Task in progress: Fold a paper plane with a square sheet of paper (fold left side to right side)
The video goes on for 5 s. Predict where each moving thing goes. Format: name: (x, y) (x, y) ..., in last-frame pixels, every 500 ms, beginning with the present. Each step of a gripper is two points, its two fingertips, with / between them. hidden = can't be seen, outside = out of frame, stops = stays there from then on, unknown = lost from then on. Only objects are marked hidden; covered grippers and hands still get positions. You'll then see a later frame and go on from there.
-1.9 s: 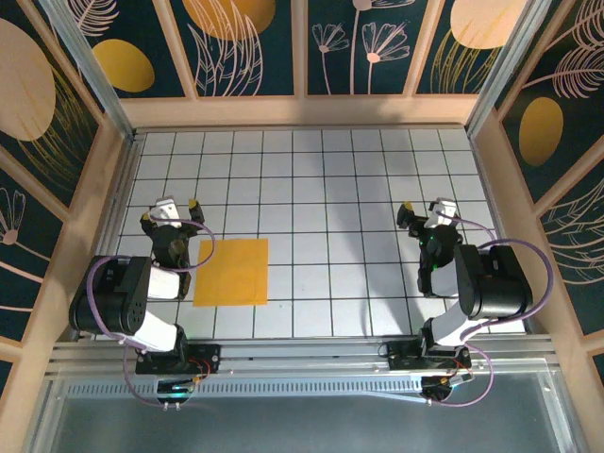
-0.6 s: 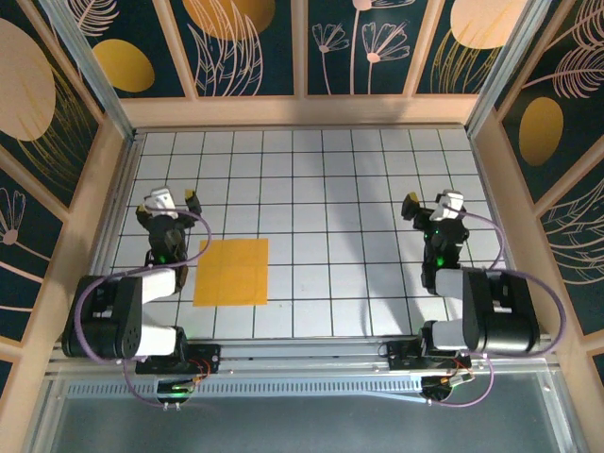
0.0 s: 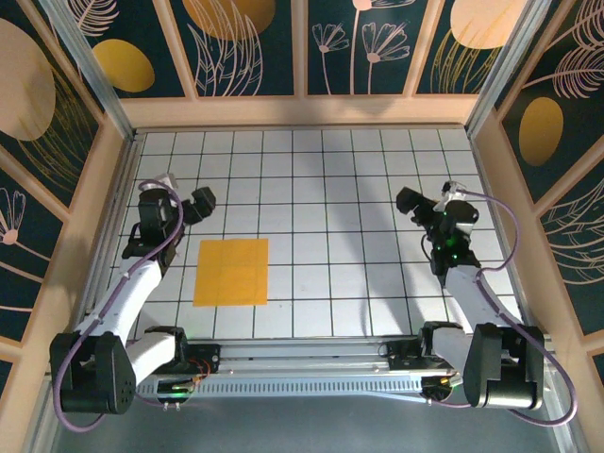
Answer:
orange paper sheet: (231, 272) (231, 272) (255, 252) (278, 231) (286, 225) (294, 220) (298, 216) (299, 214) (300, 214) (299, 216) (311, 211)
robot's left gripper: (180, 204)/(206, 192) (236, 255)/(251, 247) (245, 266)/(255, 260) (285, 229)/(292, 225) (304, 215)/(312, 211) (284, 203)/(294, 199) (271, 227)/(274, 226) (273, 229)/(275, 227) (274, 228)/(276, 227) (272, 227)/(280, 223) (242, 216)/(253, 208)
robot's right gripper: (405, 190)/(431, 202) (378, 193)/(401, 203) (373, 195)/(396, 206) (373, 194)/(396, 205) (372, 193)/(396, 204) (345, 183)/(372, 190) (306, 193)/(334, 191) (303, 201)/(331, 196) (295, 209)/(320, 203) (302, 212)/(313, 210) (308, 209)/(314, 208)

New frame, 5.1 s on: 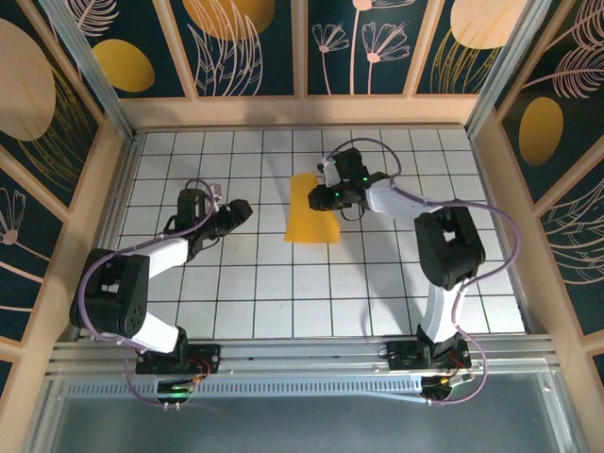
orange paper sheet: (313, 210) (326, 190) (310, 190) (301, 193) (302, 197) (304, 202) (306, 203) (308, 203) (307, 212) (305, 227) (304, 235)
robot's left gripper: (239, 218)/(251, 209) (251, 194)/(260, 192) (272, 186)/(277, 193) (277, 188)/(277, 188) (279, 196)/(280, 197) (279, 200)/(281, 200) (279, 204)/(280, 204) (279, 205)/(279, 205) (278, 211)/(278, 211) (274, 239)/(274, 239) (274, 235)/(274, 235)
robot's right gripper: (310, 204)/(317, 203) (314, 183)/(318, 182) (299, 185)/(300, 184) (305, 183)/(309, 182) (311, 184)/(316, 183) (315, 184)/(319, 184) (318, 184)/(323, 184) (321, 185)/(325, 185) (322, 185)/(331, 186) (332, 207)/(338, 208) (335, 229)/(335, 230)

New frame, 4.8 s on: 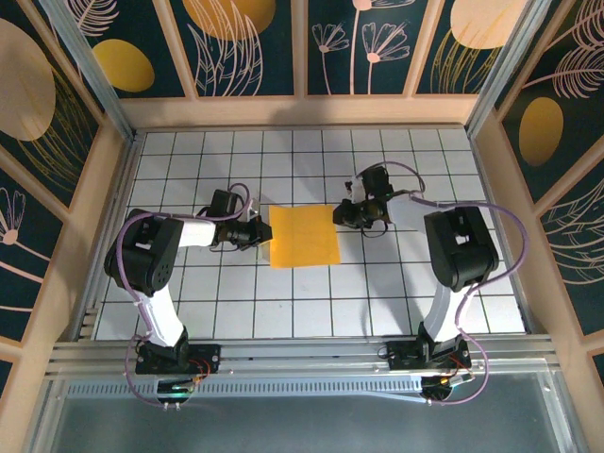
orange paper sheet: (303, 235) (307, 234) (312, 232) (314, 231) stops
robot's left gripper: (273, 237)/(273, 237) (278, 229)/(283, 226) (303, 223)/(310, 219) (309, 223)/(310, 222) (310, 223)/(310, 223) (307, 222)/(309, 221) (291, 215)/(302, 211) (299, 230)/(313, 226) stops
robot's right gripper: (333, 221)/(335, 221) (334, 231)/(335, 231) (332, 230)/(333, 230) (331, 220)/(337, 222) (317, 218)/(325, 222) (318, 222)/(318, 222) (325, 226)/(326, 226) (330, 228)/(330, 228) (332, 229)/(333, 229) (347, 210)/(358, 214) (350, 214)/(361, 218)

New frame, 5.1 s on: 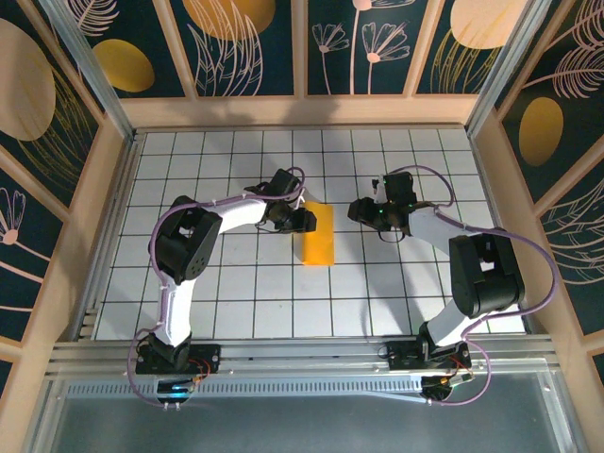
robot's left gripper: (302, 230)/(313, 229) (302, 230)/(313, 230) (301, 230)/(312, 230) (301, 230)/(312, 230) (301, 230)/(312, 230) (300, 229)/(313, 229) (293, 211)/(304, 211) (316, 226)/(317, 226) (307, 231)/(308, 231) (303, 235)/(303, 235) (295, 228)/(296, 228)
robot's right gripper: (350, 214)/(361, 218) (350, 216)/(361, 220) (348, 218)/(359, 222) (347, 219)/(357, 223) (330, 233)/(331, 233) (329, 238)/(329, 238) stops

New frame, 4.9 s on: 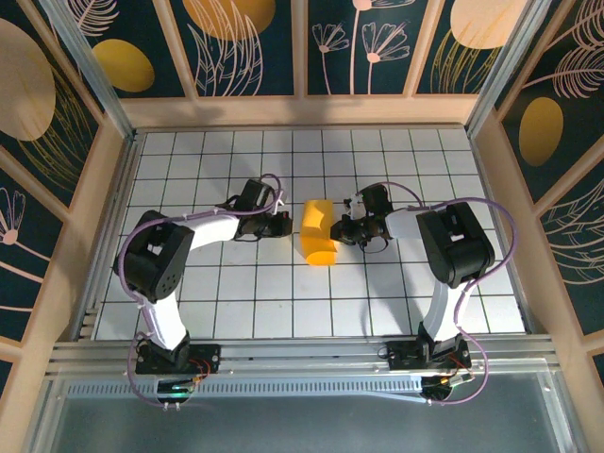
robot's left gripper: (291, 229)/(291, 229) (309, 232)/(309, 232) (308, 236)/(308, 236) (307, 235)/(307, 236) (307, 236)/(307, 236) (306, 237)/(307, 237) (295, 252)/(295, 252) (305, 234)/(305, 234) (311, 242)/(311, 242) (310, 250)/(310, 250) (307, 261)/(307, 261)
robot's right gripper: (330, 239)/(330, 239) (330, 239)/(330, 239) (329, 238)/(329, 238) (326, 228)/(326, 228) (312, 225)/(312, 225) (314, 229)/(314, 229) stops

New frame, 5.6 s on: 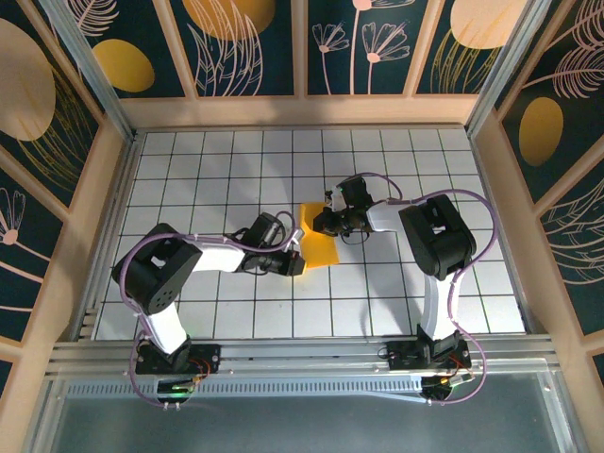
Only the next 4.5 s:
robot's left gripper: (304, 270)/(304, 270) (303, 255)/(303, 255) (308, 243)/(308, 243) (307, 244)/(307, 244) (307, 243)/(308, 243) (313, 228)/(313, 228) (311, 227)/(311, 227) (308, 219)/(308, 219) (299, 201)/(299, 201) (295, 200)/(296, 200)
robot's right gripper: (313, 230)/(314, 230) (314, 230)/(314, 230) (314, 229)/(314, 229) (318, 227)/(318, 227) (318, 247)/(318, 247) stops

